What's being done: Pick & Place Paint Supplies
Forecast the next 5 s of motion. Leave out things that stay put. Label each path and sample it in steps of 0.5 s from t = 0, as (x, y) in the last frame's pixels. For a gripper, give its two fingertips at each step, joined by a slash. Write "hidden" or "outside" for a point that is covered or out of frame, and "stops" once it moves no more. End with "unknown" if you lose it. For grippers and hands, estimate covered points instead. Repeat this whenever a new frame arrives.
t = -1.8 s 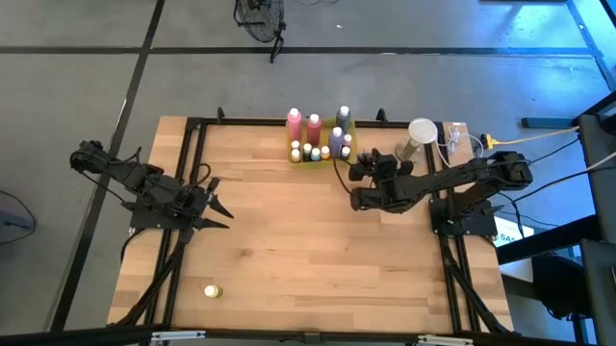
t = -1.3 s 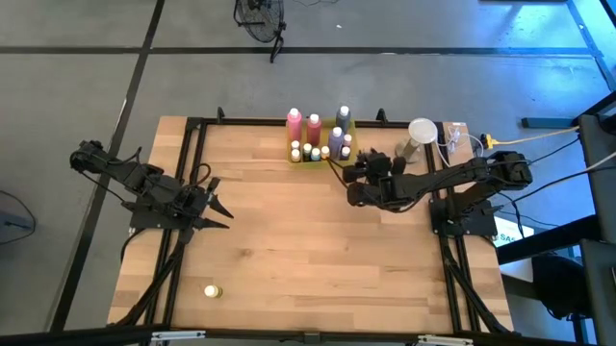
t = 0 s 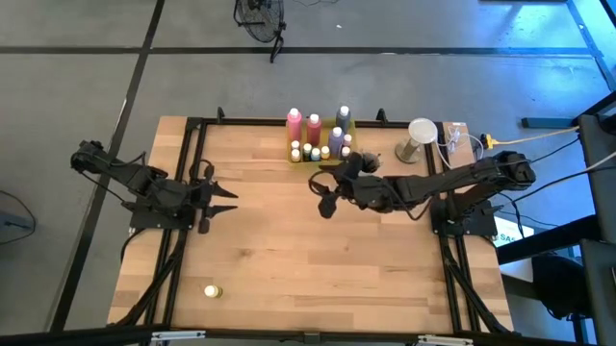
robot's left gripper: (239, 199)/(238, 207) (240, 198)/(239, 207) (239, 196)/(239, 209) (240, 213)/(233, 232) (236, 224)/(229, 238) (233, 246)/(222, 260) (225, 258)/(213, 271) (231, 252)/(216, 269) (230, 250)/(214, 270) (226, 243)/(212, 263) (220, 233)/(211, 255)
robot's right gripper: (309, 179)/(319, 166) (310, 188)/(320, 175) (308, 190)/(318, 177) (308, 190)/(318, 177) (308, 190)/(318, 177) stops

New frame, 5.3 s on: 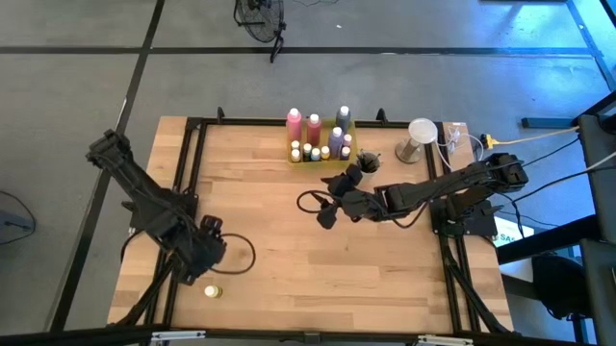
robot's left gripper: (217, 248)/(207, 269) (207, 244)/(197, 265) (209, 255)/(197, 277) (212, 258)/(202, 281) (212, 263)/(200, 286) (213, 272)/(201, 293) (215, 271)/(203, 292) (217, 274)/(204, 294) (217, 279)/(204, 299) stops
robot's right gripper: (312, 193)/(322, 179) (306, 206)/(315, 193) (296, 228)/(300, 211) (294, 236)/(297, 218) (296, 249)/(296, 230) stops

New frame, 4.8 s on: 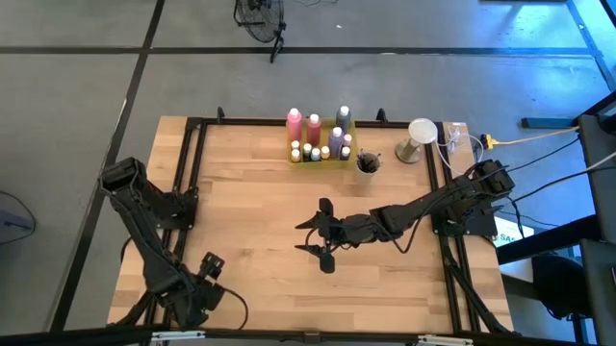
robot's left gripper: (215, 279)/(202, 300) (216, 280)/(204, 301) (216, 280)/(204, 301) (216, 283)/(203, 303) (217, 283)/(204, 303) (216, 284)/(205, 301) (215, 287)/(209, 297) (216, 289)/(211, 296) (216, 288)/(211, 295) (218, 269)/(213, 277) (242, 234)/(238, 242)
robot's right gripper: (295, 245)/(296, 227) (295, 246)/(296, 227) (295, 246)/(296, 228) (295, 246)/(296, 228) (295, 246)/(296, 228) (295, 246)/(296, 228) (295, 246)/(296, 228) (295, 246)/(296, 228) (295, 246)/(296, 228) (295, 261)/(293, 241) (312, 299)/(304, 278)

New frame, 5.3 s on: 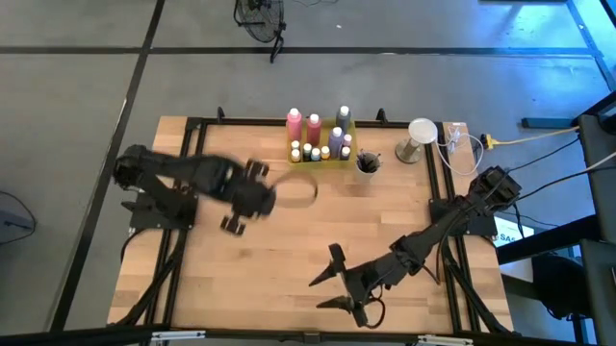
small yellow paint bottle: hidden (279, 157) (291, 151) (292, 147) (294, 143) (295, 138) (299, 140) (305, 139) (305, 143) hidden hidden
robot's left gripper: (260, 198)/(257, 206) (276, 150)/(275, 157) (284, 137)/(285, 144) (286, 121)/(287, 127) (291, 118)/(291, 125) (292, 126)/(292, 132) (293, 133)/(293, 138) (293, 133)/(294, 141) (293, 132)/(294, 141) (283, 123)/(284, 132) (256, 121)/(257, 129)
robot's right gripper: (316, 306)/(309, 285) (317, 238)/(327, 221) (322, 225)/(331, 211) (325, 198)/(333, 186) (326, 184)/(333, 172) (326, 185)/(333, 173) (329, 185)/(336, 173) (330, 185)/(337, 173) (330, 185)/(337, 173) (333, 182)/(340, 171) (337, 185)/(344, 171)

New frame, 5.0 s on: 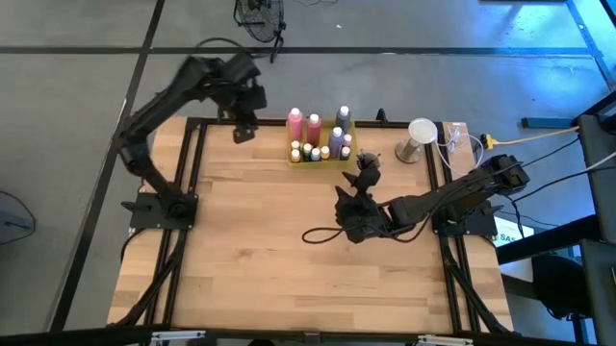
robot's left gripper: (256, 121)/(257, 129) (231, 120)/(232, 127) (213, 151)/(213, 152) (213, 154)/(213, 154) (226, 161)/(226, 161) (236, 163)/(236, 163) (243, 170)/(243, 170) stops
robot's right gripper: (337, 185)/(344, 171) (340, 178)/(348, 165) (356, 167)/(356, 166) (377, 167)/(377, 167) (367, 181)/(367, 181) (367, 181)/(367, 181) (367, 180)/(367, 180) (368, 183)/(368, 183) (369, 185)/(369, 185) (382, 178)/(382, 178) (397, 169)/(397, 169)

